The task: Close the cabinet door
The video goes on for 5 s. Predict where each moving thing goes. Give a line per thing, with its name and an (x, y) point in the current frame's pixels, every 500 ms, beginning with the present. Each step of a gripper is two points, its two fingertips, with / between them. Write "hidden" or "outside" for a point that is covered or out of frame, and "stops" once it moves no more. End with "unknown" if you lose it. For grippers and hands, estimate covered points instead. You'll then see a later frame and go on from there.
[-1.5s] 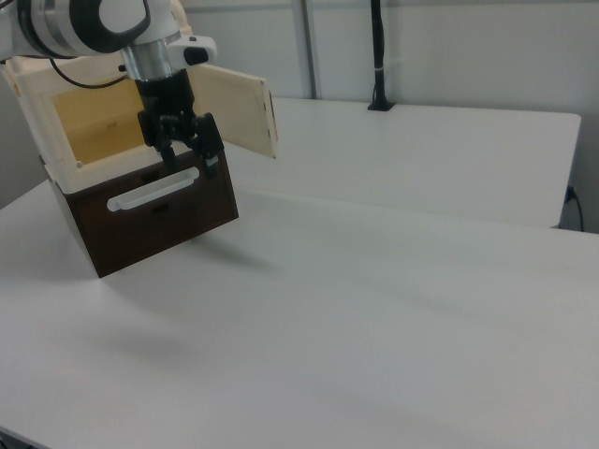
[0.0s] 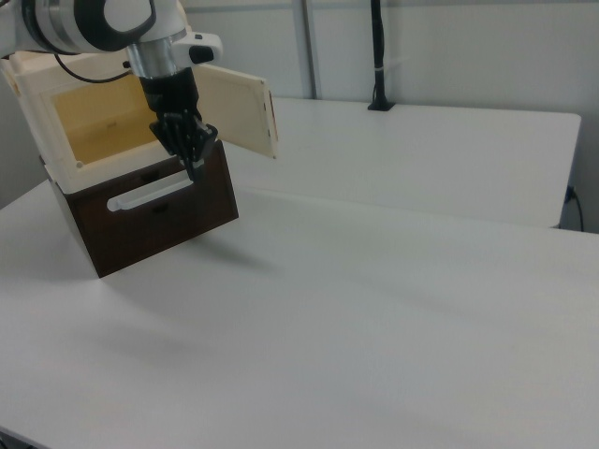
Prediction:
cream cabinet door with orange handle: (229, 107) (229, 107) (229, 107) (229, 107) (208, 113) (187, 119) (164, 121) (138, 116) (128, 114) stops
gripper: (201, 179)/(197, 178) (201, 163)/(201, 163) (230, 73)/(230, 73) (261, 50)/(260, 50) (262, 60)/(262, 60) (240, 100)/(240, 99) (190, 111)/(190, 111) (118, 116)/(118, 116) (86, 107)/(86, 107) (89, 108)/(88, 108) (92, 111)/(92, 111)

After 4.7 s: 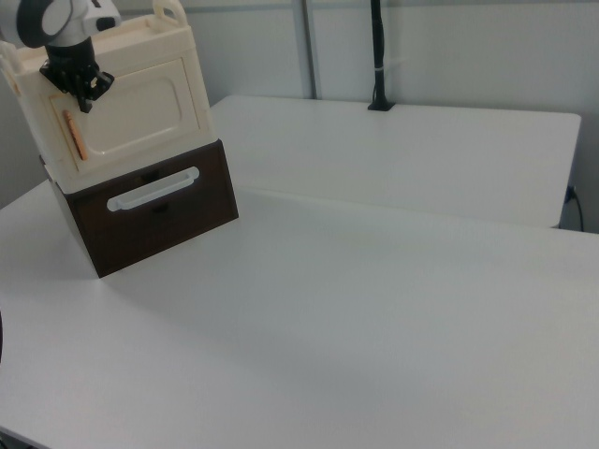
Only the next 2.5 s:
gripper: (88, 110)/(87, 110) (92, 113)/(92, 113) (86, 114)/(85, 114) (83, 109)/(83, 109) (107, 133)/(107, 133) (191, 170)/(190, 170)

